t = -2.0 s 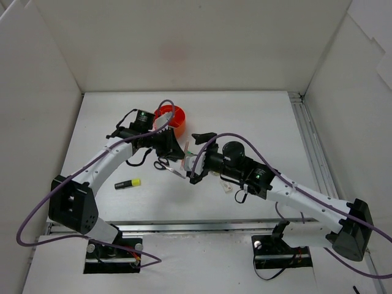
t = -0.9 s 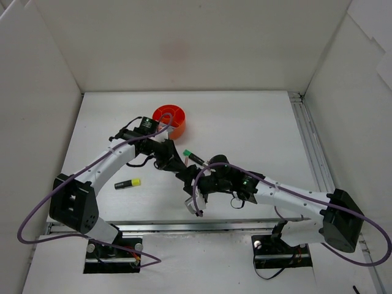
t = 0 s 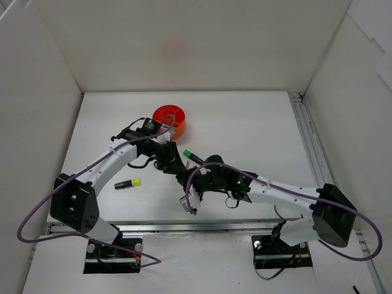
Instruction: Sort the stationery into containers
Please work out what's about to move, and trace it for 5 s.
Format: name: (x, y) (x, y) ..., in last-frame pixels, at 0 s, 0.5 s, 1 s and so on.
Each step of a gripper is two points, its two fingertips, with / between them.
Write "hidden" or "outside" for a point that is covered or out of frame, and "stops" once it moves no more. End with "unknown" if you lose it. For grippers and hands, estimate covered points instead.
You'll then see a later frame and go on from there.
orange pen: (186, 172) (186, 162) (185, 126) (172, 118) (162, 122) stops
yellow highlighter: (127, 184) (127, 184) (127, 184) (127, 184) (127, 184) (127, 184) (127, 184) (127, 184) (127, 184) (131, 179) (142, 167)
robot's left gripper: (186, 174)/(188, 173) (175, 165)/(189, 158) (130, 166)/(147, 155) (115, 175)/(133, 162) (115, 177)/(133, 164) (115, 179)/(133, 166) (116, 182)/(135, 169) (121, 192)/(135, 176) (121, 193)/(128, 178) (126, 183)/(127, 180) (138, 169)/(140, 166)
robot's right gripper: (177, 180)/(177, 179) (180, 177)/(180, 176) (180, 123)/(180, 122) (165, 112)/(165, 111) (161, 117)/(162, 116) (158, 124)/(166, 111) (165, 123)/(178, 108) (196, 128)/(214, 117) (208, 127)/(228, 117) (208, 131)/(228, 121) (188, 155)/(201, 139)

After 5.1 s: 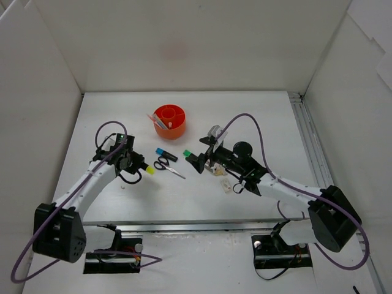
yellow highlighter: (143, 165) (153, 159) (153, 158) (153, 154) (168, 134) hidden hidden hidden hidden hidden hidden
robot's left gripper: (140, 165)/(142, 162) (147, 156)/(149, 153) (150, 156)/(152, 153) (151, 151)/(154, 149) (146, 159)/(164, 149) (124, 157)/(143, 146) (129, 163)/(148, 154) (127, 165)/(146, 156) (125, 167)/(144, 159) (126, 169)/(144, 161) (130, 168)/(148, 159)
robot's right gripper: (186, 159)/(198, 142) (162, 168)/(172, 151) (156, 167)/(164, 154) (156, 164)/(157, 162) (170, 146)/(171, 144) (201, 125)/(201, 123) (203, 119)/(201, 117) (196, 113)/(194, 111) (190, 116)/(188, 115) (185, 117)/(179, 112) (192, 120)/(182, 103)

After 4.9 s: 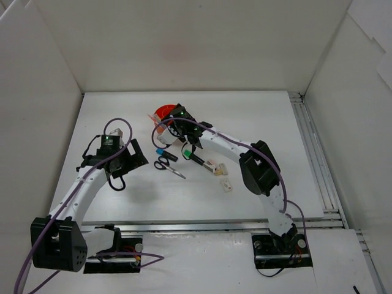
blue highlighter: (167, 154) (167, 154) (167, 154) (167, 154) (168, 153) (173, 136) (178, 118) (183, 101) (184, 109) (183, 114) hidden
robot's left gripper: (128, 170)/(147, 162) (141, 163)/(158, 152) (153, 155)/(165, 143) (155, 158)/(163, 149) (162, 150)/(163, 149) (160, 150)/(162, 148) (172, 104)/(175, 105) (182, 94)/(185, 95) (185, 102)/(187, 103) (183, 106)/(186, 108) (178, 108)/(190, 114)
robot's right gripper: (188, 117)/(177, 106) (213, 105)/(228, 86) (248, 124)/(274, 120) (251, 125)/(278, 123) (253, 126)/(280, 123) (254, 127)/(281, 125) (254, 127)/(280, 124) (252, 128)/(279, 123) stops

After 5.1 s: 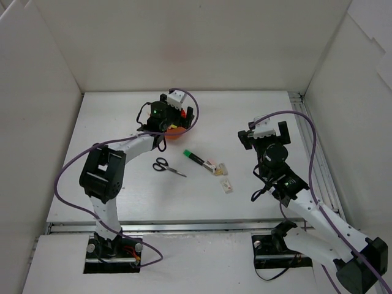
green highlighter: (194, 157) (194, 157) (194, 157) (194, 157) (194, 157) (194, 157) hidden hidden (181, 101) (184, 108) hidden
robot's left gripper: (176, 106)/(193, 116) (180, 116)/(200, 118) (179, 157)/(198, 148) (184, 159)/(198, 147) (187, 158)/(192, 153) (188, 155)/(191, 153) (193, 116)/(197, 115) (183, 89)/(187, 91) (182, 100)/(185, 101) (183, 103)/(187, 104) (181, 104)/(184, 106)
robot's right gripper: (251, 129)/(276, 123) (257, 130)/(283, 129) (270, 133)/(296, 138) (273, 135)/(299, 141) (274, 136)/(300, 141) (274, 136)/(300, 142) (274, 137)/(299, 142) (273, 135)/(298, 139) (269, 137)/(293, 139) stops

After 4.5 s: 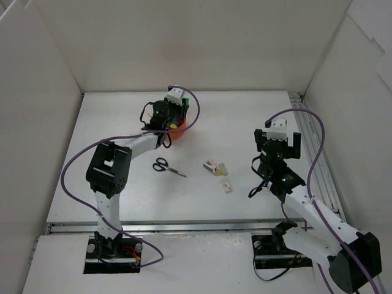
green highlighter: (184, 108) hidden hidden hidden (178, 124) stops
black-handled scissors: (168, 168) (168, 168) (168, 168) (168, 168) (168, 168) (168, 168) (168, 168) (168, 168) (164, 166) (155, 140) hidden
robot's left gripper: (183, 103)/(187, 104) (181, 104)/(184, 106) (180, 110)/(186, 112) (173, 105)/(193, 111) (153, 119)/(175, 121) (135, 176)/(154, 168) (141, 174)/(157, 165) (145, 177)/(155, 171) (150, 169)/(150, 169) (138, 138)/(138, 138) (127, 91)/(127, 91)
robot's right gripper: (270, 136)/(294, 139) (270, 136)/(294, 139) (270, 136)/(295, 139) (265, 135)/(289, 136) (237, 140)/(259, 133) (225, 150)/(244, 142) (237, 144)/(259, 139) (243, 144)/(265, 141) (246, 144)/(269, 140) stops

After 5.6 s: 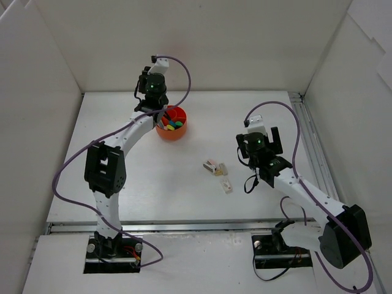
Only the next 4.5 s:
robot's left gripper: (140, 76)/(140, 76) (143, 78)/(143, 78) (145, 89)/(145, 89) (142, 94)/(149, 95) (128, 89)/(151, 88) (117, 136)/(140, 130) (116, 158)/(138, 151) (116, 159)/(138, 152) (117, 162)/(138, 155) (111, 166)/(132, 157)
robot's right gripper: (251, 146)/(273, 142) (251, 146)/(273, 142) (251, 146)/(273, 141) (251, 146)/(273, 142) (242, 146)/(264, 140) (225, 166)/(244, 161) (215, 188)/(231, 186) (220, 187)/(224, 186) (194, 125)/(199, 123) (169, 113)/(173, 110)

